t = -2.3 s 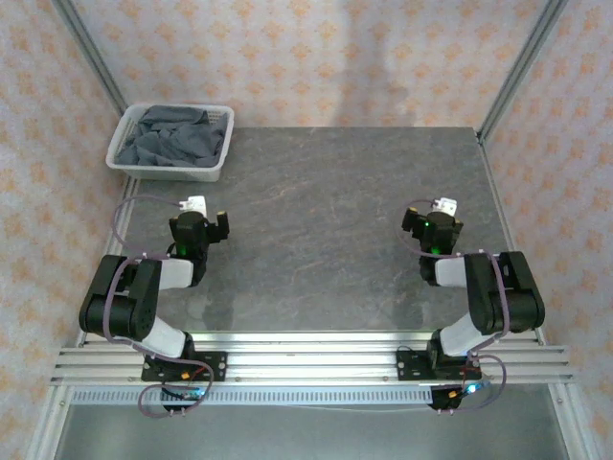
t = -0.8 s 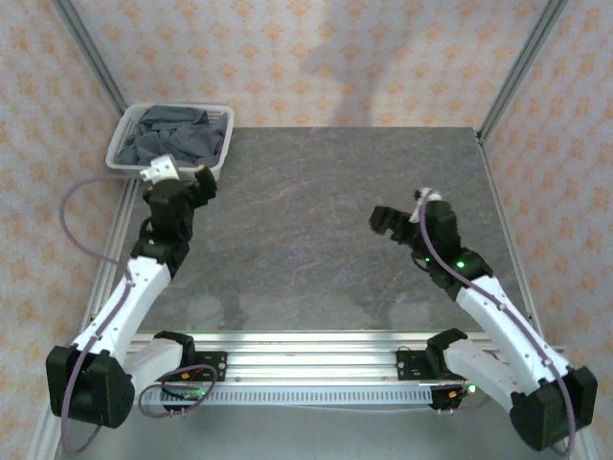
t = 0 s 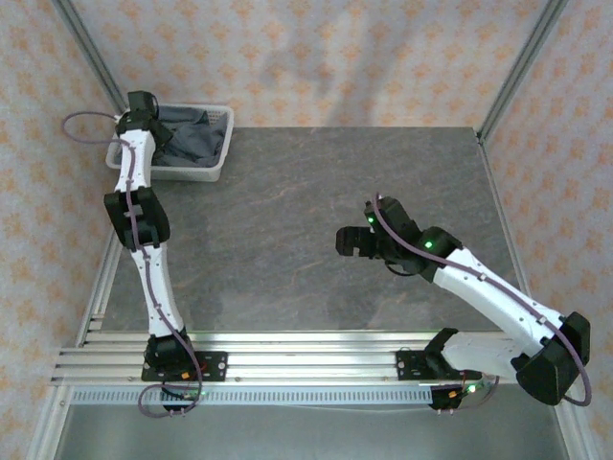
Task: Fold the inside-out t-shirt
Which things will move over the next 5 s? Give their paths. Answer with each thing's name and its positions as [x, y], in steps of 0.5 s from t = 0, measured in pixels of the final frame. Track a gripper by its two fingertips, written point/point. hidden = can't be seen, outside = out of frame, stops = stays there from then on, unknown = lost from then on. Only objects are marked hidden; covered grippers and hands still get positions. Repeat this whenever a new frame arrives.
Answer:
dark grey t-shirt: [174, 139] [165, 123] [230, 161] [253, 192] [275, 223] [284, 236] [288, 236] [299, 238] [311, 240] [315, 238] [336, 237]
robot's left gripper: [145, 153]/[159, 138] [150, 85]/[150, 85] [173, 59]/[173, 59] [266, 176]/[266, 176] [241, 181]/[251, 178] [235, 215]/[252, 209] [276, 243]/[276, 243] [266, 206]/[266, 206] [256, 222]/[268, 218] [250, 225]/[263, 221] [243, 226]/[260, 221]
robot's right gripper: [343, 239]/[378, 239] [348, 229]/[383, 232] [363, 225]/[395, 234] [373, 225]/[405, 237] [371, 227]/[403, 238] [344, 247]/[377, 250] [348, 252]/[352, 252] [375, 250]/[389, 255] [325, 230]/[346, 233] [340, 227]/[340, 227] [422, 190]/[422, 190]

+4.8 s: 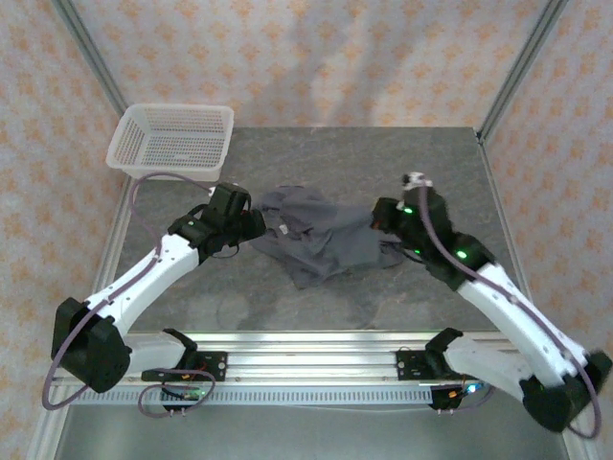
dark grey t-shirt: [326, 235] [347, 240] [347, 241] [348, 234] [352, 227] [359, 240] [354, 263] [352, 267] [352, 267] [354, 260] [356, 228]
robot's left gripper: [245, 226]/[259, 222] [247, 231]/[268, 225] [271, 229]/[290, 224] [282, 215]/[282, 215] [209, 125]/[209, 125] [253, 150]/[253, 150] [304, 213]/[316, 213] [272, 190]/[283, 188] [302, 214]/[315, 210] [305, 210]/[305, 210] [203, 138]/[203, 138]
robot's right gripper: [378, 203]/[378, 203] [413, 209]/[413, 209] [415, 220]/[415, 220] [416, 221]/[416, 221] [497, 168]/[497, 168] [472, 159]/[472, 159] [442, 227]/[442, 227] [429, 226]/[429, 226] [427, 232]/[427, 232] [429, 233]/[429, 233] [514, 184]/[514, 184]

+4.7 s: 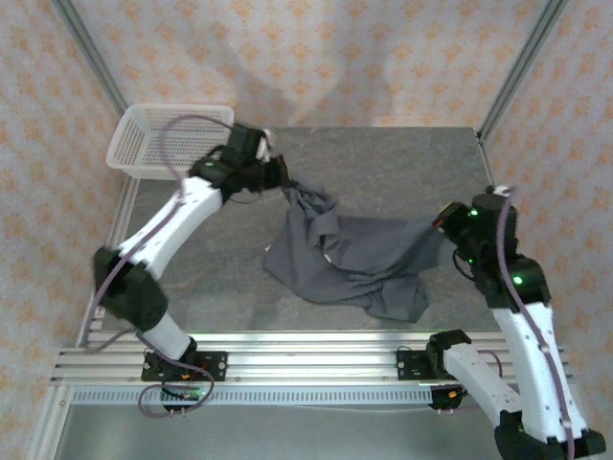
dark grey t-shirt: [356, 252] [356, 213] [341, 263] [338, 262] [338, 262] [338, 262] [337, 192] [320, 200] [319, 231] [321, 250] [327, 252]
robot's left gripper: [285, 175]/[285, 175] [190, 153]/[190, 153] [209, 240]/[213, 239] [205, 254]/[211, 250] [221, 281]/[230, 274] [233, 266]/[233, 266] [158, 146]/[158, 146] [103, 154]/[103, 154] [85, 123]/[85, 123] [217, 136]/[233, 126] [239, 157]/[255, 149]
robot's right gripper: [450, 209]/[450, 209] [518, 186]/[518, 186] [465, 223]/[465, 223] [452, 226]/[452, 226] [446, 224]/[446, 224] [448, 222]/[448, 222] [516, 152]/[516, 152] [531, 151]/[531, 151] [555, 115]/[555, 115] [414, 130]/[431, 143] [367, 178]/[388, 183]

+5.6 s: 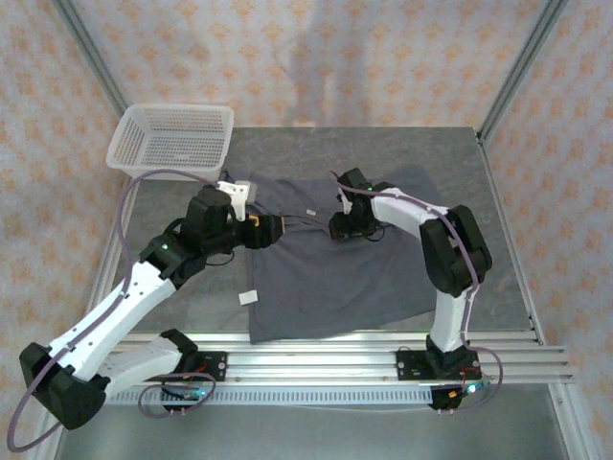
dark grey t-shirt: [333, 254] [329, 250] [325, 247] [323, 244] [323, 244] [323, 244] [323, 244] [324, 239] [325, 238] [326, 237] [335, 236]
robot's left gripper: [259, 219]/[281, 221] [261, 225]/[284, 227] [258, 230]/[281, 231] [256, 225]/[261, 224] [268, 237]/[276, 235] [266, 253]/[281, 252] [266, 255]/[282, 254] [259, 255]/[284, 254] [253, 238]/[277, 235] [258, 193]/[258, 193] [287, 186]/[287, 186]
robot's right gripper: [336, 235]/[354, 232] [343, 232]/[343, 232] [333, 123]/[334, 123] [371, 146]/[388, 151] [358, 211]/[376, 211] [359, 208]/[376, 207] [367, 212]/[372, 212] [402, 151]/[402, 151] [402, 155]/[413, 157] [359, 217]/[359, 217] [387, 220]/[387, 220]

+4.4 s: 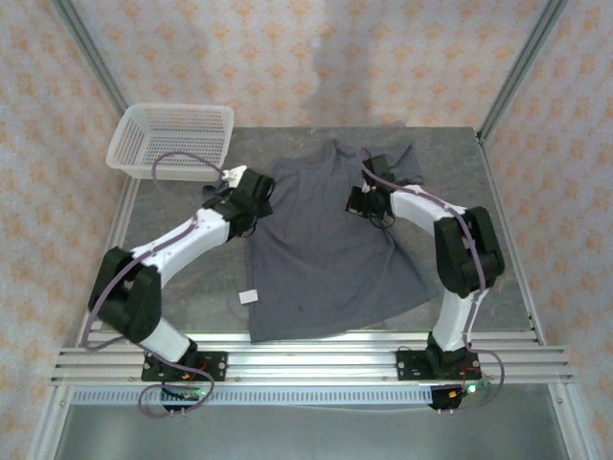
dark grey t-shirt: [325, 238] [333, 236] [335, 227] [330, 217] stops
robot's left gripper: [252, 202]/[252, 202] [283, 192]/[283, 192] [293, 161]/[293, 161] [286, 164]/[298, 159] [290, 172]/[311, 176] [295, 266]/[320, 290] [301, 272]/[324, 297] [301, 269]/[325, 293] [296, 267]/[321, 291] [322, 274]/[346, 296] [330, 261]/[353, 277]
robot's right gripper: [355, 207]/[355, 207] [386, 218]/[386, 218] [377, 219]/[377, 219] [375, 196]/[375, 196] [399, 247]/[405, 252] [399, 292]/[413, 304] [406, 287]/[419, 299] [406, 291]/[418, 303] [413, 289]/[413, 289] [409, 259]/[409, 259] [414, 256]/[414, 256]

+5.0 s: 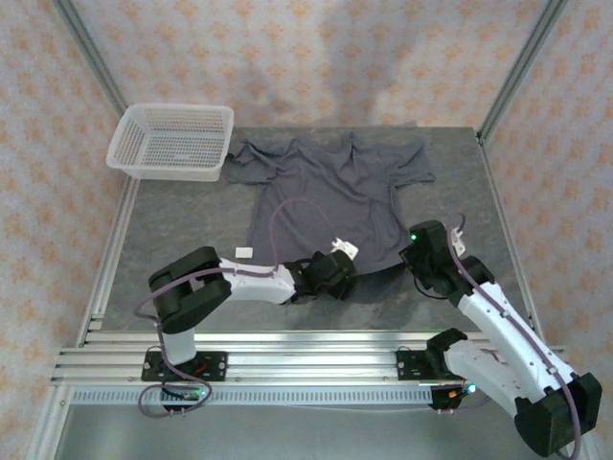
dark grey t-shirt: [329, 214] [330, 214] [330, 215] [330, 217] [329, 218] [340, 224] [340, 223] [334, 229] [330, 234] [330, 241] [331, 244]
robot's left gripper: [329, 261]/[353, 277] [326, 247]/[326, 247] [332, 241]/[332, 241] [335, 224]/[335, 224] [343, 213]/[344, 213] [353, 209]/[353, 209] [340, 205]/[341, 206] [348, 226]/[349, 227] [344, 251]/[345, 253] [327, 224]/[330, 227] [329, 267]/[353, 291]
robot's right gripper: [414, 256]/[414, 256] [418, 254]/[419, 255] [354, 265]/[359, 266] [332, 259]/[332, 259] [359, 217]/[359, 217] [335, 227]/[335, 227] [321, 218]/[321, 218] [323, 193]/[323, 193] [321, 202]/[338, 204] [327, 212]/[336, 212] [331, 214]/[331, 214]

